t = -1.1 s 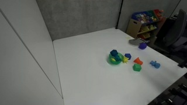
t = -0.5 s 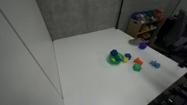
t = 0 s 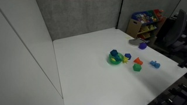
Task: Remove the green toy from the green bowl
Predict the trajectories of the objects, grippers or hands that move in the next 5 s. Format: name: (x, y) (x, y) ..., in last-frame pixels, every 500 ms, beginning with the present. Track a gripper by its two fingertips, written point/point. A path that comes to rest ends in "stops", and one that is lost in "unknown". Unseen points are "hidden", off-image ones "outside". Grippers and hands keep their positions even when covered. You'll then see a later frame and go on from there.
teal green toy: (117, 58) (117, 58) (117, 58) (117, 58) (117, 57) (116, 56) (116, 54) (120, 50) (129, 54) (140, 63) (149, 72)
green bowl: (116, 59) (116, 59) (116, 59) (116, 59) (115, 58) (115, 57) (114, 56) stops
small yellow toy: (113, 59) (113, 59) (113, 59) (113, 59) (112, 58) (111, 57) (110, 56) stops
gripper: (185, 43)/(180, 42) (161, 43)/(155, 44) (142, 46)/(135, 48) (130, 51)/(124, 53) (122, 56)/(116, 59) (118, 58)/(114, 60) (118, 56)/(116, 57) (121, 51)/(120, 52) (131, 55)/(130, 56) (143, 65)/(142, 66) (153, 73)/(152, 73)

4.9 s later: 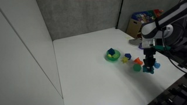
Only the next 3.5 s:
teal green toy: (148, 70) (152, 76) (153, 80) (143, 77) (135, 78) (136, 77) stops
gripper: (151, 71)/(150, 72) (155, 78)/(154, 78) (156, 81)/(155, 81) (159, 80)/(154, 81) (156, 71)/(150, 73) (151, 61)/(146, 64) (155, 54)/(149, 57) (163, 46)/(156, 49)

